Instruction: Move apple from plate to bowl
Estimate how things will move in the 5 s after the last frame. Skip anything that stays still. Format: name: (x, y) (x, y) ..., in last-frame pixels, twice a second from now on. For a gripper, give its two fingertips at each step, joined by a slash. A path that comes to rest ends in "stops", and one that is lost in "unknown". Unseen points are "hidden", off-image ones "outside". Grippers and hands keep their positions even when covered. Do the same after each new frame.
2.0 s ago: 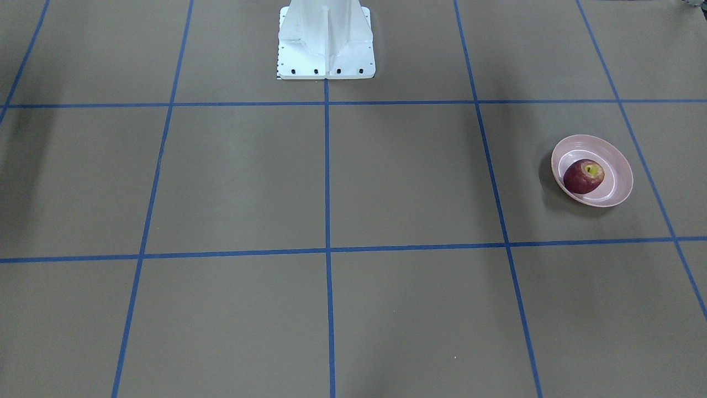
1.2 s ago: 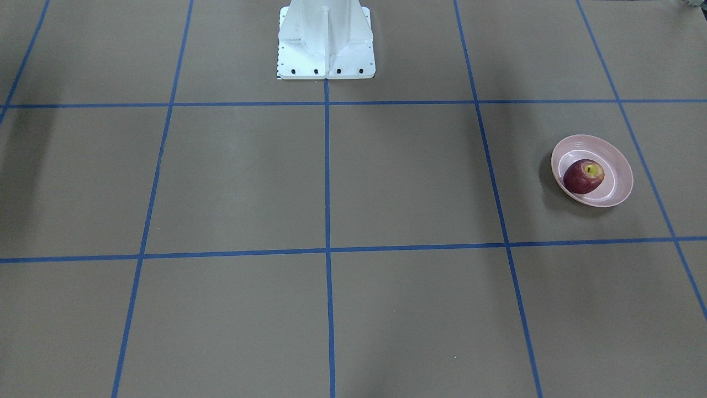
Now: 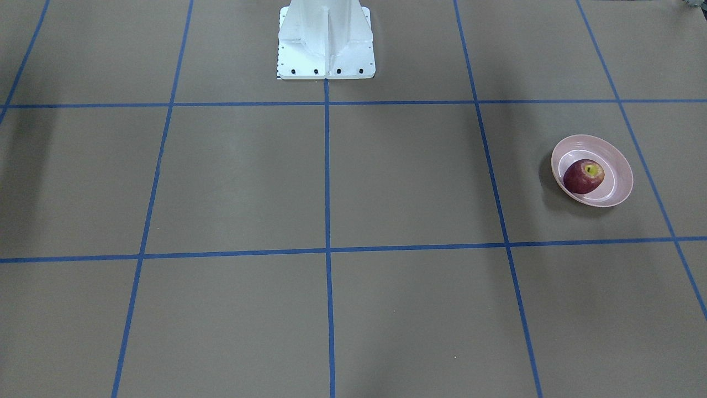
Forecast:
robot's right gripper: outside outside outside outside outside outside outside outside outside (45, 254)/(43, 254) (210, 243)/(208, 243)

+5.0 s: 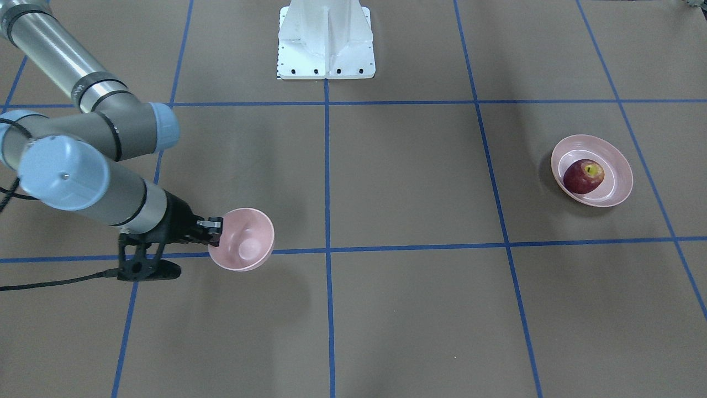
small pink bowl: (241, 239) (273, 237) (305, 235) (327, 234) stops
robot's left gripper: outside outside outside outside outside outside (684, 152)/(645, 150) (636, 163)/(597, 160) (615, 168)/(577, 167) (613, 170)/(575, 170) (609, 179)/(571, 180)
robot's right gripper: (215, 242)/(213, 242) (280, 228)/(279, 228) (307, 231)/(305, 231) (300, 234)/(298, 234) (322, 223)/(294, 222) (285, 223)/(243, 222) (229, 235)/(185, 237) (200, 238)/(156, 243) stops

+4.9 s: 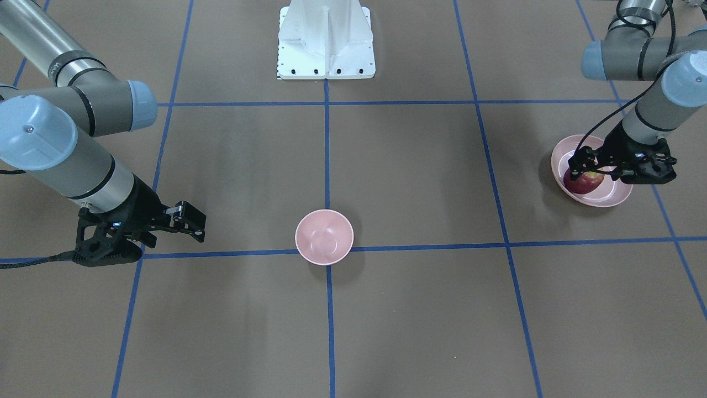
red apple: (583, 176) (583, 176) (583, 176) (583, 176) (581, 168) (579, 158) (549, 158) (454, 181) (386, 209) (345, 226) (323, 232)
robot's left gripper: (610, 178)/(572, 178) (607, 181)/(569, 181) (607, 180)/(570, 180) (601, 180)/(564, 180) (597, 178)/(566, 178) (609, 147)/(577, 148) (575, 157)/(540, 160) (465, 178)/(430, 185) (384, 215)/(348, 223) (357, 233)/(322, 240) (337, 228)/(303, 235)
robot's right gripper: (202, 238)/(158, 243) (203, 238)/(158, 243) (203, 237)/(159, 243) (203, 237)/(159, 243) (203, 236)/(159, 242) (198, 232)/(153, 239) (165, 225)/(121, 232) (122, 228)/(76, 236) (89, 229)/(40, 240) (80, 228)/(30, 239) (81, 228)/(31, 240)

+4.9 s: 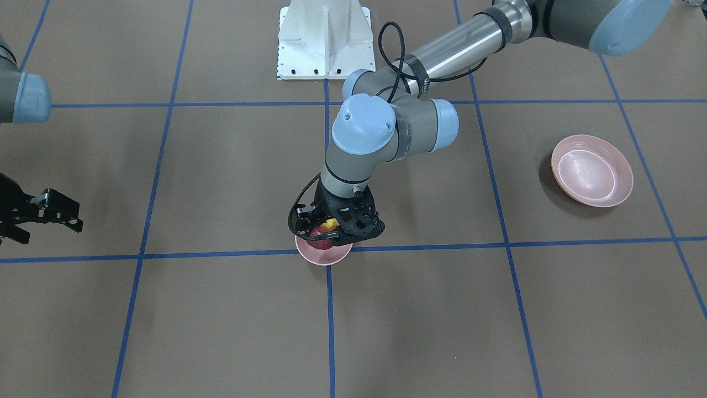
robot's left gripper: (340, 229)/(306, 237) (338, 227)/(305, 235) (344, 231)/(311, 239) (346, 225)/(306, 234) (373, 227)/(333, 234) (475, 222)/(436, 226) (570, 227)/(535, 231) (695, 207)/(652, 205) outside outside outside
robot's right gripper: (80, 228)/(31, 239) (82, 228)/(32, 241) (83, 229)/(33, 241) (82, 229)/(31, 242) (79, 230)/(28, 242) (64, 239)/(12, 250) (33, 250)/outside outside outside outside outside

